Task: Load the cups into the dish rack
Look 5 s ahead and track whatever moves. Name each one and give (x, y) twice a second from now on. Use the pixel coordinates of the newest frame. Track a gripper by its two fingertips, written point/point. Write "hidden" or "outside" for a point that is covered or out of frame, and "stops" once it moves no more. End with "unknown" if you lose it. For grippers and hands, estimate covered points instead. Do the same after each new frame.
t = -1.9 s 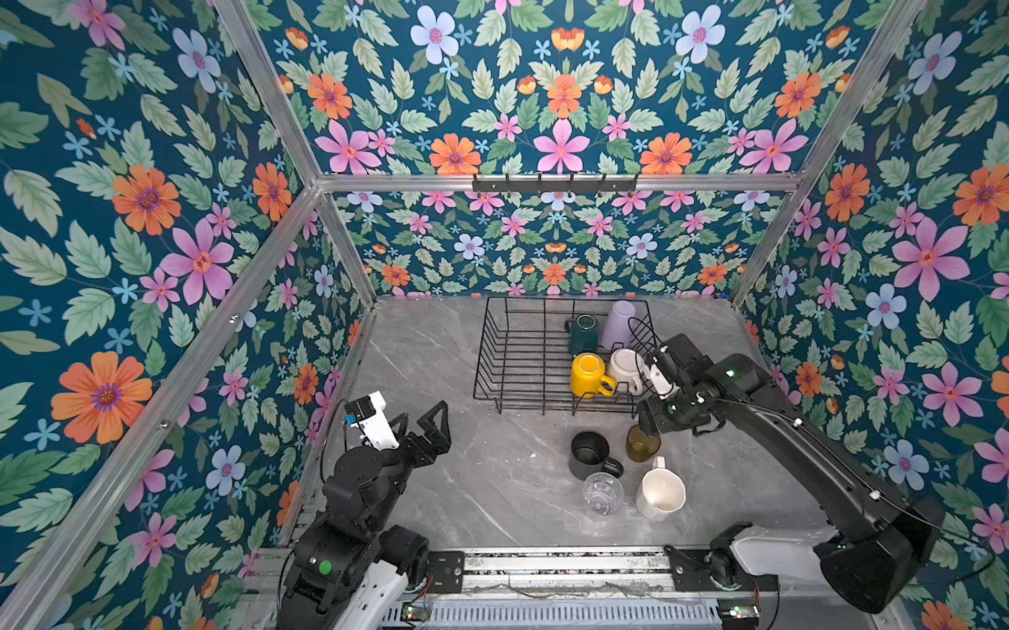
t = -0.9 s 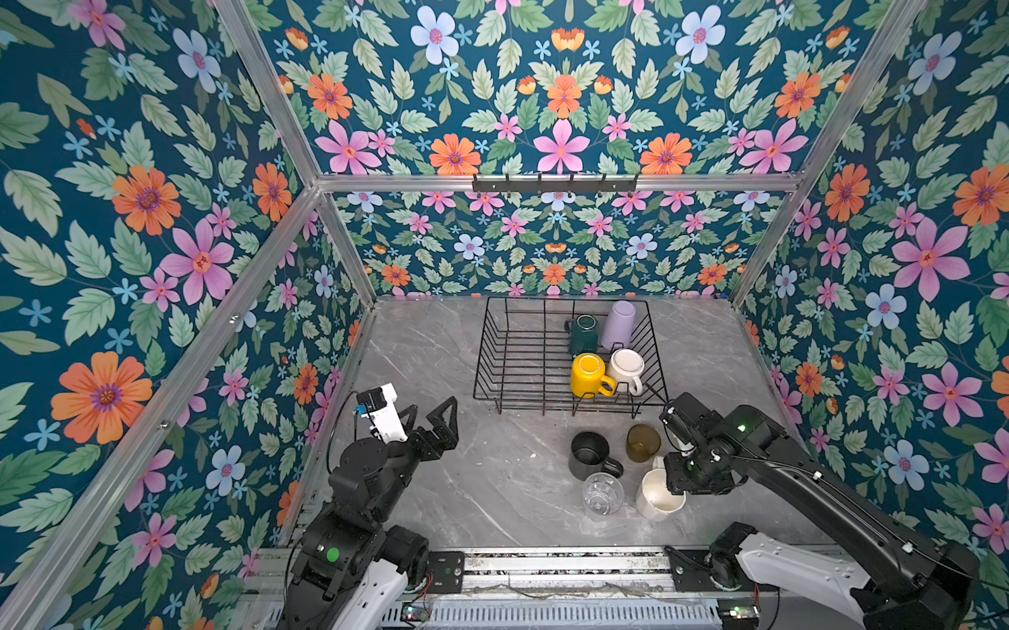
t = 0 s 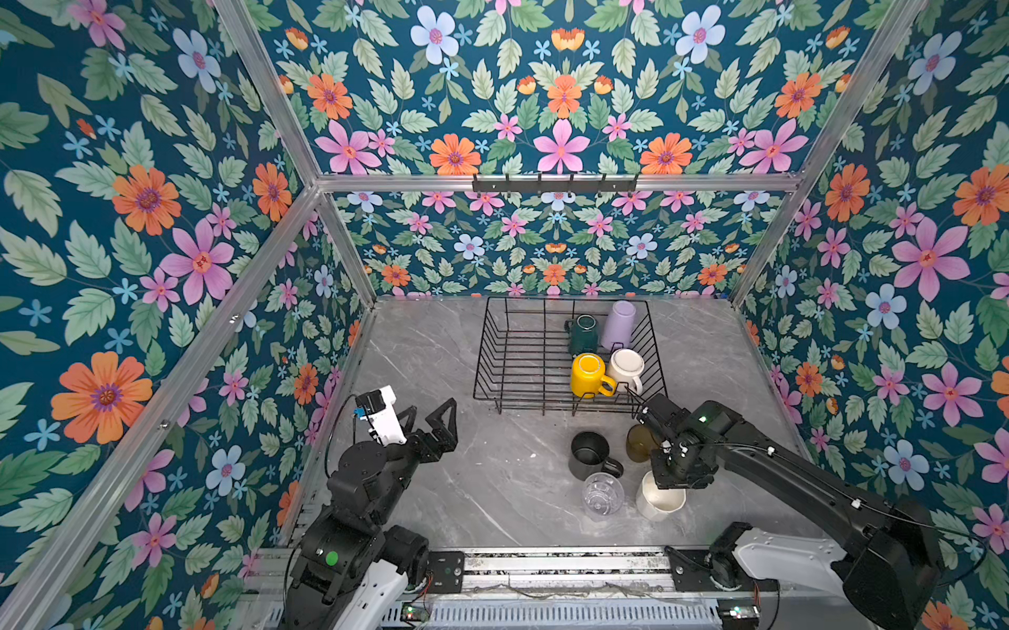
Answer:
tall white mug: (661, 491) (654, 491) (650, 485) (646, 463) (627, 430) (584, 393) (557, 380) (534, 392) (517, 404) (506, 406) (502, 406)
robot's left gripper: (416, 408)/(455, 401) (416, 409)/(455, 402) (416, 409)/(455, 402) (416, 408)/(454, 402) (417, 405)/(453, 402) (452, 397)/(480, 403) (494, 395)/(510, 413) (504, 396)/(515, 418) stops
robot's right gripper: (660, 485)/(681, 484) (662, 489)/(672, 488) (666, 487)/(669, 487) (679, 467)/(682, 467) (643, 429)/(646, 429) (600, 388)/(602, 388) (569, 377)/(570, 376) (543, 391)/(544, 391) (528, 399)/(528, 399) (514, 401)/(515, 401) (509, 403)/(509, 402)

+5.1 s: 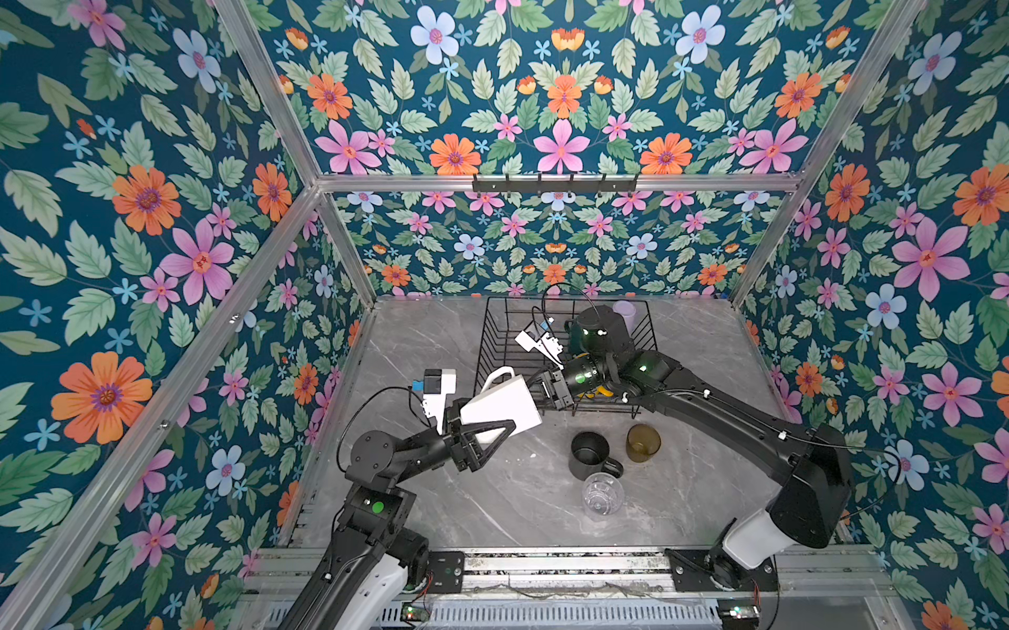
tall white mug: (501, 406) (502, 406) (503, 406) (504, 406) (502, 400) (494, 382) (498, 351) (510, 331) (517, 324) stops
robot's left gripper: (509, 402)/(515, 423) (510, 403)/(516, 425) (508, 401)/(516, 423) (510, 403)/(516, 421) (501, 395)/(512, 410) (488, 380)/(504, 389) (488, 356)/(514, 354) (493, 332)/(523, 329) (501, 326)/(531, 327) stops
robot's right gripper: (509, 403)/(509, 402) (509, 403)/(509, 402) (510, 405)/(510, 404) (510, 405)/(510, 404) (511, 401)/(513, 398) (539, 382)/(546, 379) (586, 381)/(610, 379) (598, 390)/(627, 386) (600, 407)/(629, 403) (604, 423)/(633, 417) (606, 428)/(634, 423)

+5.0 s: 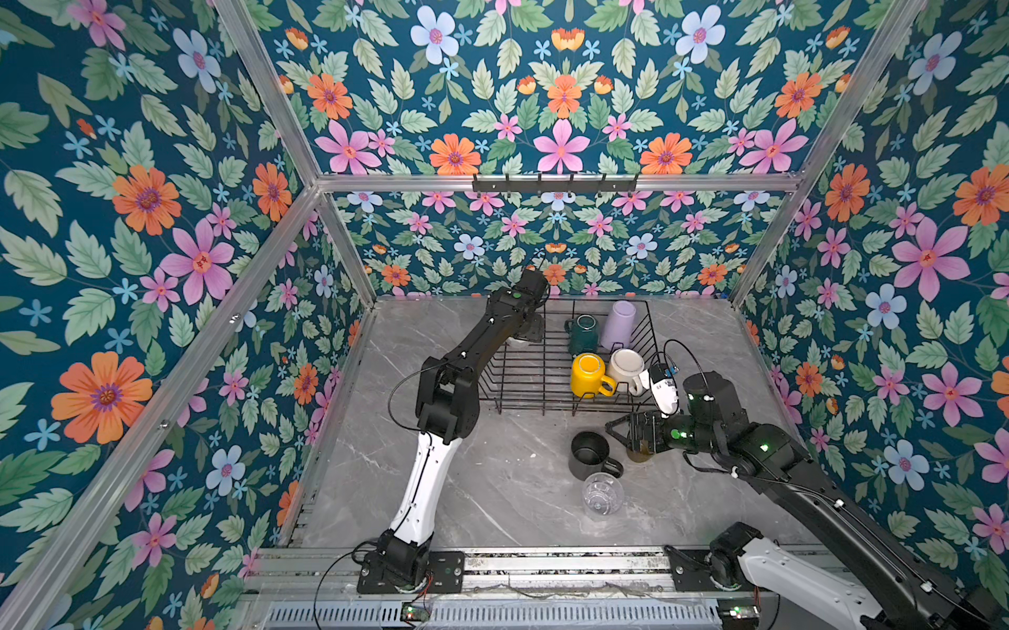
robot's left gripper: (504, 328)/(531, 333) (502, 332)/(528, 337) (500, 332)/(529, 337) (501, 328)/(531, 333) (504, 327)/(531, 331) (505, 329)/(532, 332) (503, 328)/(530, 333) (503, 331)/(530, 335) (498, 328)/(532, 334) (491, 313)/(529, 315) (456, 324)/(499, 321)
robot's right gripper: (606, 428)/(634, 424) (605, 428)/(632, 425) (604, 428)/(631, 425) (603, 428)/(631, 425) (603, 428)/(631, 426) (602, 428)/(629, 426) (600, 427)/(626, 425) (599, 427)/(626, 426) (600, 426)/(627, 424) (603, 438)/(629, 433) (596, 445)/(617, 440)

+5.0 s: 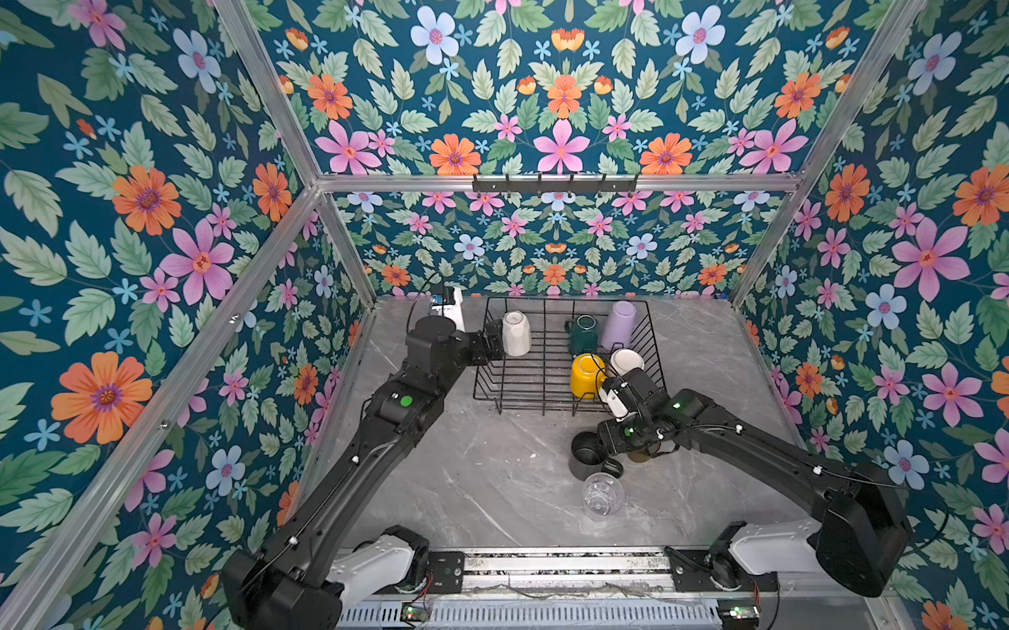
black mug: (591, 455) (591, 455) (583, 450) (582, 438) (579, 423) (582, 401) (573, 389) (558, 398) (546, 403) stops
robot's left gripper: (456, 324)/(499, 321) (420, 356)/(463, 346) (413, 367)/(455, 354) (417, 368)/(458, 358) (422, 368)/(462, 363) (472, 365)/(504, 381) (522, 374)/(538, 401) (529, 377)/(541, 408) (535, 380)/(546, 411) (547, 383)/(556, 413) (551, 383)/(560, 410)
robot's right gripper: (596, 445)/(617, 440) (593, 446)/(607, 442) (594, 444)/(597, 443) (593, 432)/(596, 431) (592, 412)/(596, 410) (592, 396)/(594, 396) (576, 384)/(577, 384) (555, 392)/(555, 392) (544, 398)/(544, 397) stops

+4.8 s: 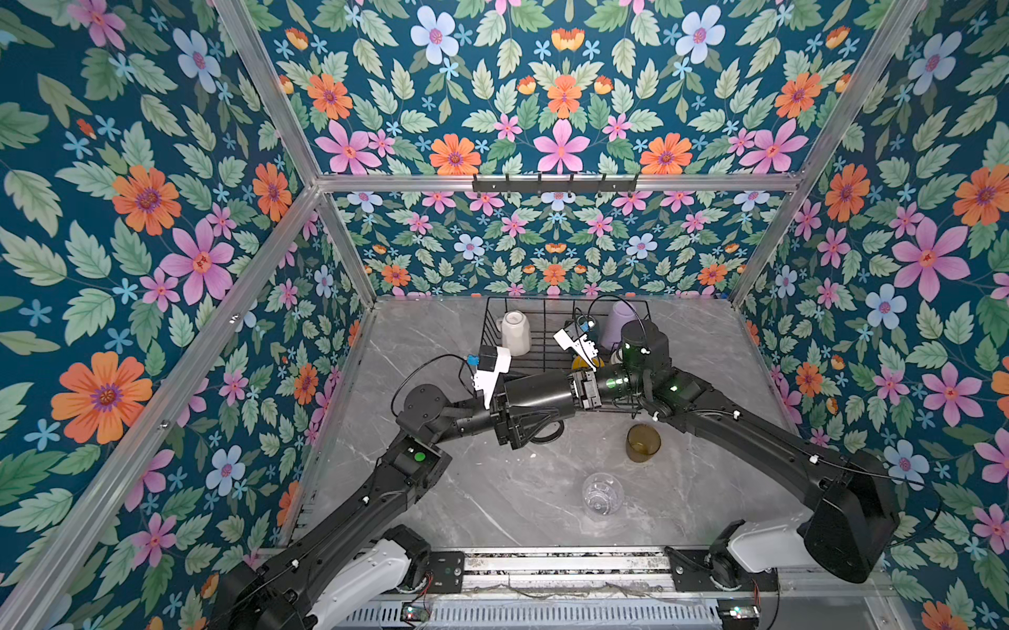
black mug: (541, 403) (541, 403) (539, 392) (541, 367) (545, 339) stops
robot's left gripper: (551, 383)/(560, 412) (550, 383)/(559, 410) (544, 382)/(557, 409) (538, 350)/(561, 368) (534, 326)/(565, 334) (537, 326)/(567, 334) (531, 335)/(559, 341) stops
robot's right gripper: (536, 398)/(537, 397) (536, 397)/(536, 397) (546, 389)/(548, 387) (585, 382)/(601, 380) (598, 388)/(620, 384) (600, 396)/(623, 391) (601, 407)/(623, 404) stops

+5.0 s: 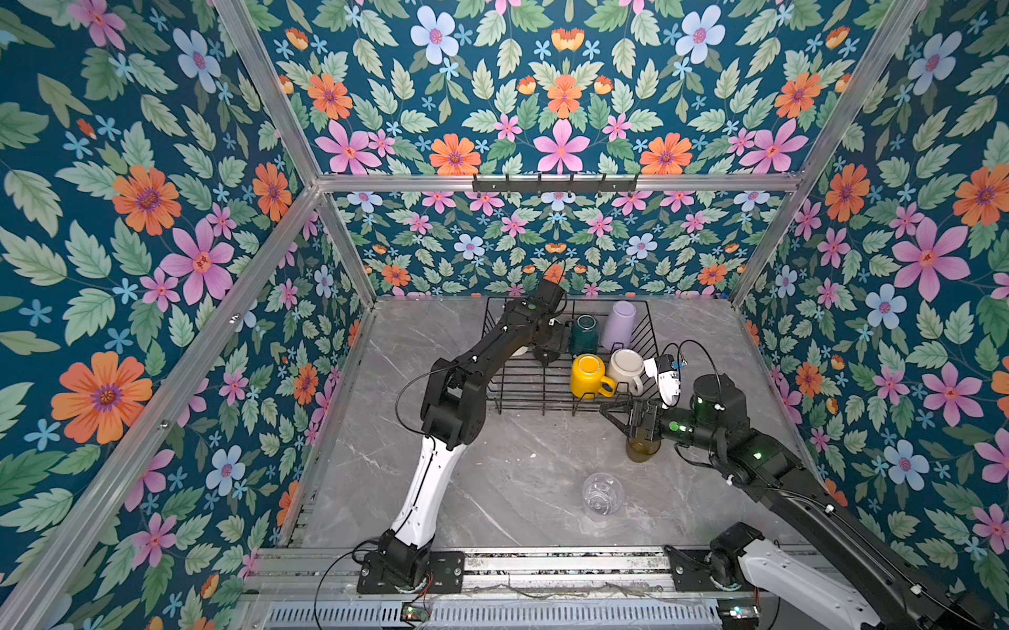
amber glass cup: (642, 443) (642, 443) (642, 443) (642, 443) (642, 443) (638, 439) (640, 428) (623, 411) (590, 402) (568, 411) (558, 411)
robot's left gripper: (532, 337)/(562, 343) (529, 325)/(561, 330) (514, 304)/(551, 305) (458, 344)/(498, 342) (422, 372)/(463, 367) (422, 376)/(463, 370) (430, 374)/(469, 368) (481, 371)/(514, 380) (529, 386)/(544, 417) stops
robot's right gripper: (601, 409)/(622, 407) (618, 411)/(645, 414) (634, 434)/(659, 439) (644, 435)/(664, 441) (645, 437)/(658, 441) (648, 438)/(653, 440) (653, 431)/(655, 432) (638, 411)/(640, 411) (601, 398)/(601, 398) (578, 403)/(578, 403) (567, 404)/(567, 404)

